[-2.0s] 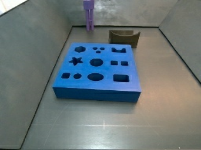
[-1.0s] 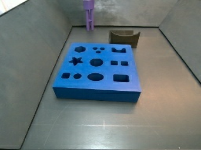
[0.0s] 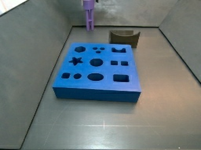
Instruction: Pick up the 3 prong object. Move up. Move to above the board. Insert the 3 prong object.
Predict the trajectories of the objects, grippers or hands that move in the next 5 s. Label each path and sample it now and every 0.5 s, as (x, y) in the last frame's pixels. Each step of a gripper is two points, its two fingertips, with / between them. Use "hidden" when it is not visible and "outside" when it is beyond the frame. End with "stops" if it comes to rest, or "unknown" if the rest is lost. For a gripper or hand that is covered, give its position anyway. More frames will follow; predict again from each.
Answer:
purple three-prong peg: (90, 14) (90, 14) (91, 13) (91, 14) (91, 15) (90, 7) (90, 0) (88, 0) hidden hidden hidden
gripper: (97, 3)/(83, 5) (97, 5)/(83, 8) (94, 6)/(88, 8) (94, 7)/(88, 8) (94, 7)/(88, 8) outside outside outside outside outside outside

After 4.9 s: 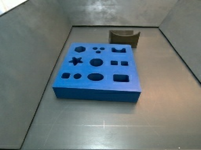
purple three-prong peg: hidden (89, 0) (95, 0) (99, 3) (100, 12) (101, 21) (100, 22) (99, 24) (98, 25) stops
gripper: outside outside outside outside (108, 0)/outside (109, 12)/(98, 9) (106, 14)/(97, 11) (105, 18)/(96, 15) (98, 19)/(90, 16) (104, 21)/(96, 18) (101, 19)/(93, 16)

